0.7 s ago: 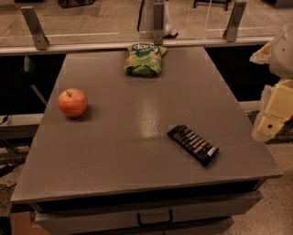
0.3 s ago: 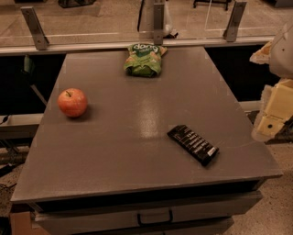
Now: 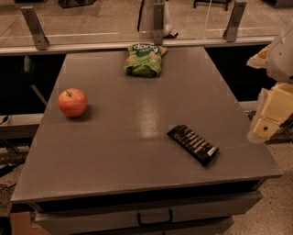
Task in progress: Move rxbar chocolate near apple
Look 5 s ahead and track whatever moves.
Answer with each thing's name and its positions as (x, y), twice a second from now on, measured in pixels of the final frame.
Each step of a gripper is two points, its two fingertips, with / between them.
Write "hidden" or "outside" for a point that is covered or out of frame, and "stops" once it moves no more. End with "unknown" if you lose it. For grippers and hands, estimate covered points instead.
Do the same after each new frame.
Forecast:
black rxbar chocolate bar: (193, 145) (193, 145) (193, 145) (193, 145) (193, 145) (196, 137) (198, 130) (194, 125) (176, 123) (156, 121) (133, 118)
robot gripper with yellow fingers: (254, 139)/(248, 63) (224, 151)/(227, 82) (204, 162)/(213, 95) (194, 166)/(205, 108) (191, 161)/(199, 126) (196, 149)/(201, 125) (201, 136)/(203, 123) (198, 127)/(199, 122) (180, 124)/(181, 120) (160, 123)/(160, 118) (137, 119)/(137, 115)

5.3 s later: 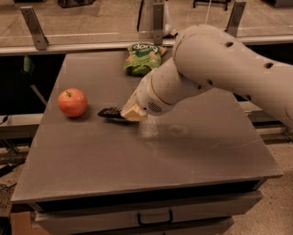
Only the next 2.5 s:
black rxbar chocolate bar: (118, 114) (107, 109) stops
robot gripper with yellow fingers: (122, 115)/(122, 112) (110, 110)/(111, 106) (106, 113)/(110, 100) (107, 120)/(117, 89) (114, 128)/(136, 71) (155, 114)/(176, 55)

